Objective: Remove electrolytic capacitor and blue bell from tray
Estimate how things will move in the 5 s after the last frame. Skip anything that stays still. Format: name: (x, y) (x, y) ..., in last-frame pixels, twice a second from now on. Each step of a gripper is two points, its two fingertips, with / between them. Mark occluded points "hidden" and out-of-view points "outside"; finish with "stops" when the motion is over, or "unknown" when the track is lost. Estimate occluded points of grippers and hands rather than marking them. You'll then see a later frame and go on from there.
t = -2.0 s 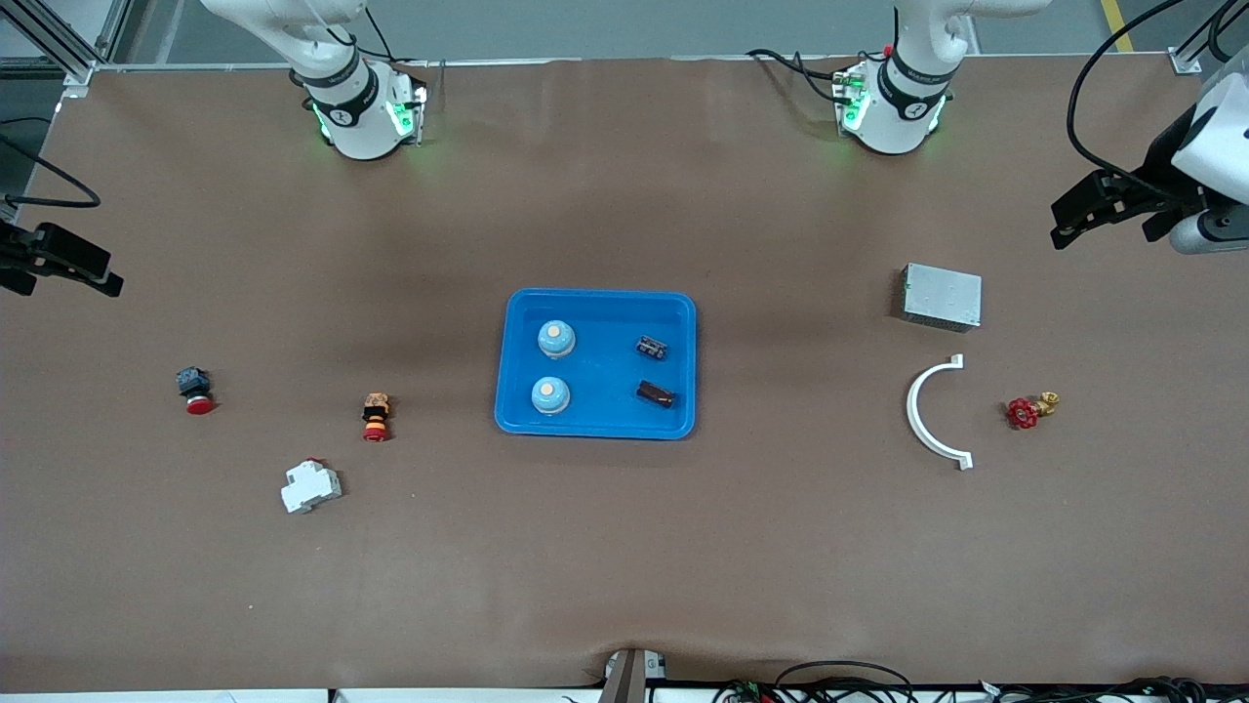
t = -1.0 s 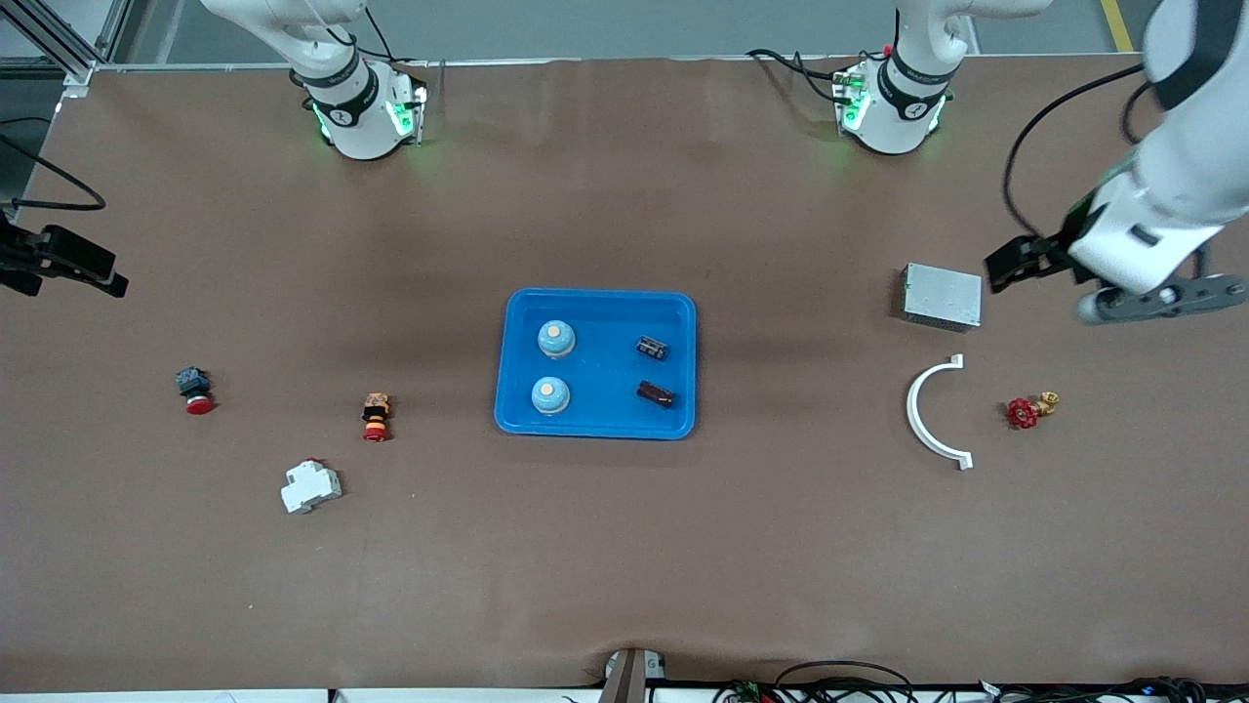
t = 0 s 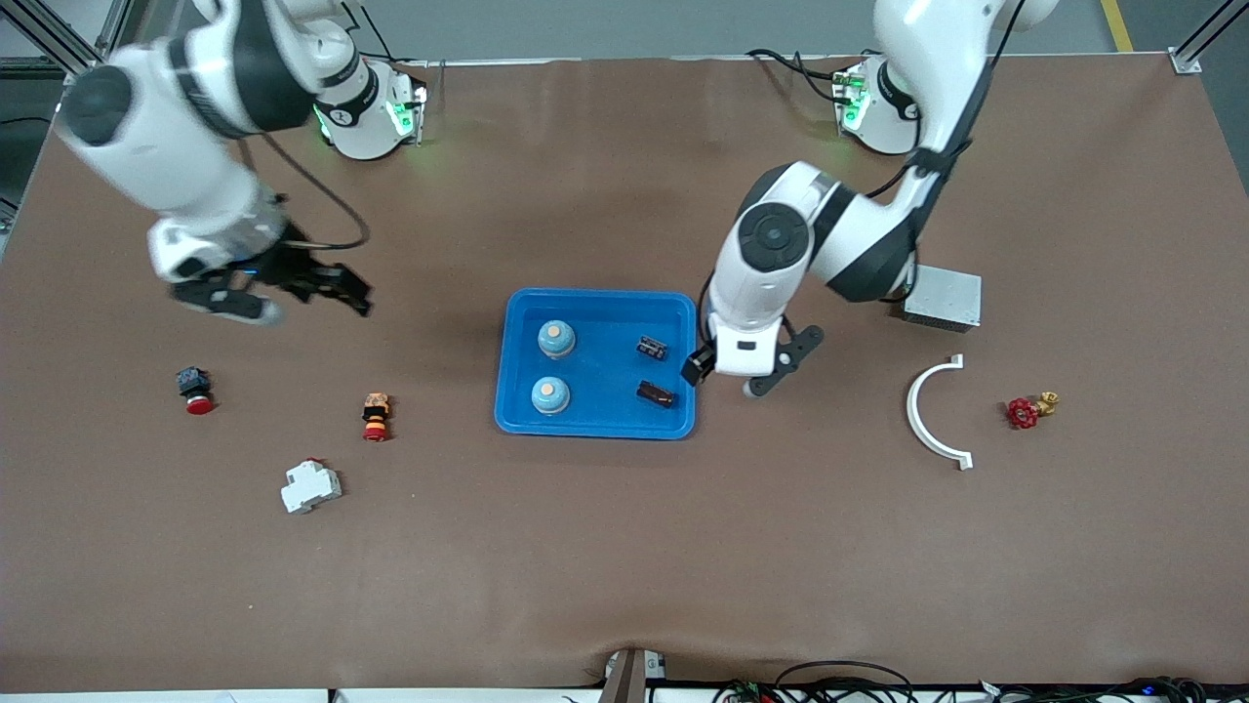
light blue bell: (556, 338) (556, 338) (556, 338) (556, 340) (560, 348) hidden (400, 377) (331, 383) (282, 383) stops
robot's left gripper: (698, 378)/(738, 341) (651, 380)/(681, 340) (643, 366)/(669, 328) (652, 360)/(663, 342) (677, 365)/(686, 349) (782, 375)/(792, 357) (855, 388)/(866, 372) (888, 412)/(897, 396) (890, 420)/(899, 404) (869, 436)/(892, 392) (767, 429)/(785, 381)
robot's right gripper: (318, 298)/(372, 311) (480, 321)/(525, 340) (533, 323)/(573, 343) (538, 329)/(579, 349) (552, 340)/(581, 354) (538, 324)/(571, 340) (432, 358)/(471, 364) (303, 385)/(342, 380) (260, 382)/(295, 373) (275, 388)/(308, 378) (276, 393)/(312, 382)

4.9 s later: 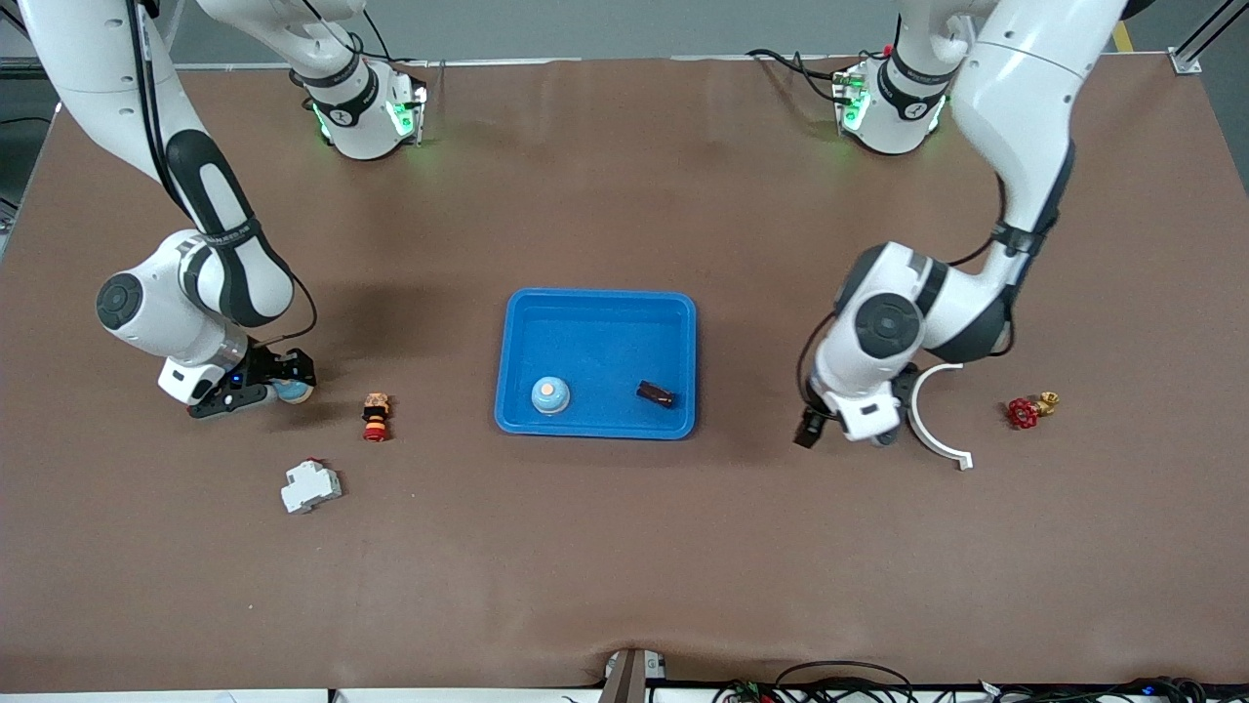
light blue bell: (550, 394) (550, 394) (550, 394) (550, 394) (550, 394) (552, 396) (556, 400) (554, 401) (498, 394) (362, 405) (262, 439)
dark brown electrolytic capacitor: (656, 394) (656, 394) hidden hidden hidden hidden hidden hidden hidden (962, 408) (962, 408)
robot's left gripper: (800, 433)/(819, 385) (690, 418)/(708, 371) (653, 416)/(672, 371) (647, 399)/(657, 379) (674, 418)/(680, 402) (777, 420)/(782, 403) (885, 413)/(894, 398) (951, 407)/(961, 394) (964, 408)/(975, 396) (956, 418)/(977, 395) (976, 429)/(1013, 388)
robot's right gripper: (279, 391)/(312, 381) (267, 399)/(313, 385) (252, 377)/(305, 372) (363, 346)/(417, 360) (477, 350)/(525, 369) (534, 385)/(577, 407) (541, 389)/(584, 411) (547, 390)/(579, 406) (500, 381)/(533, 395) (353, 403)/(392, 403) (226, 445)/(267, 435)

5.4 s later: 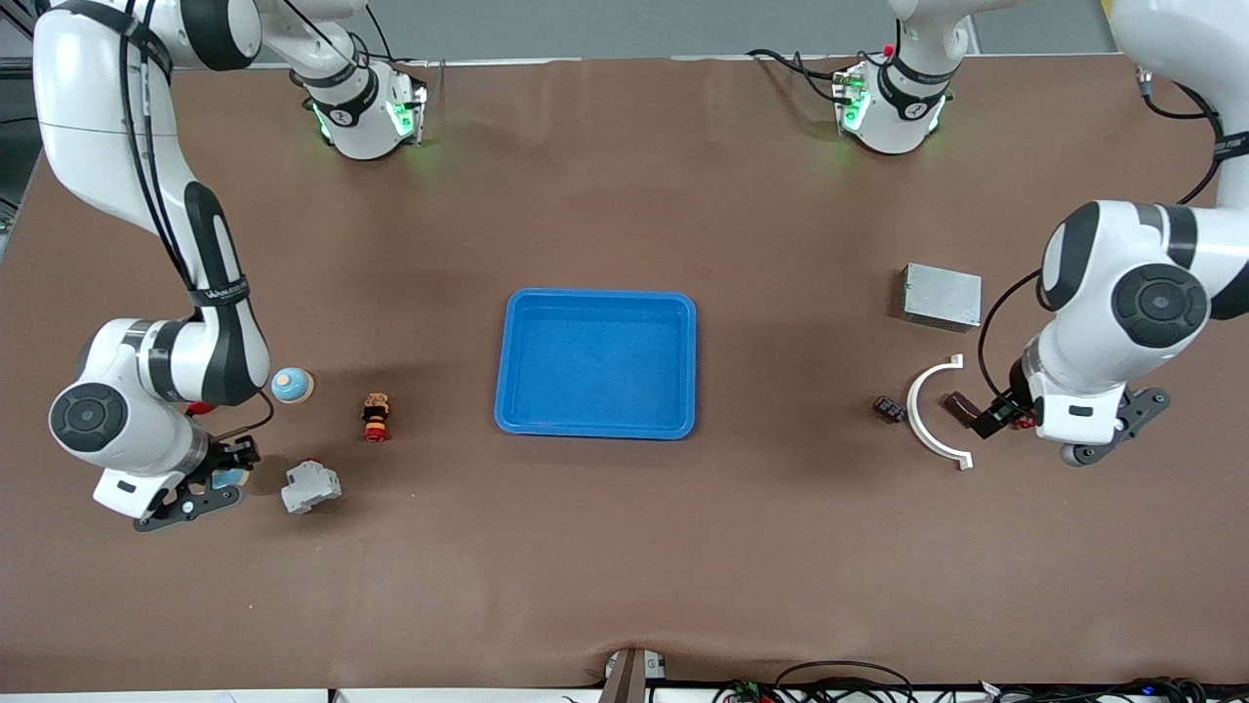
light blue bell: (226, 473) (206, 480) stops
robot's left gripper: (985, 425)/(1033, 387) (1006, 405)/(1067, 372) (1004, 384)/(1071, 356) (1041, 323)/(1119, 302) (1085, 263)/(1170, 248) (1081, 246)/(1166, 236) (1078, 254)/(1164, 244) (1073, 266)/(1158, 256) (1061, 263)/(1146, 256) (1039, 247)/(1120, 242) (1041, 235)/(1124, 230)
robot's right gripper: (206, 479)/(246, 466) (178, 489)/(218, 475) (170, 488)/(209, 474) (175, 491)/(214, 478) (175, 492)/(218, 478) (175, 487)/(231, 468) (152, 467)/(213, 449) (119, 407)/(186, 400) (107, 342)/(173, 343) (89, 303)/(158, 304) (89, 297)/(160, 300)

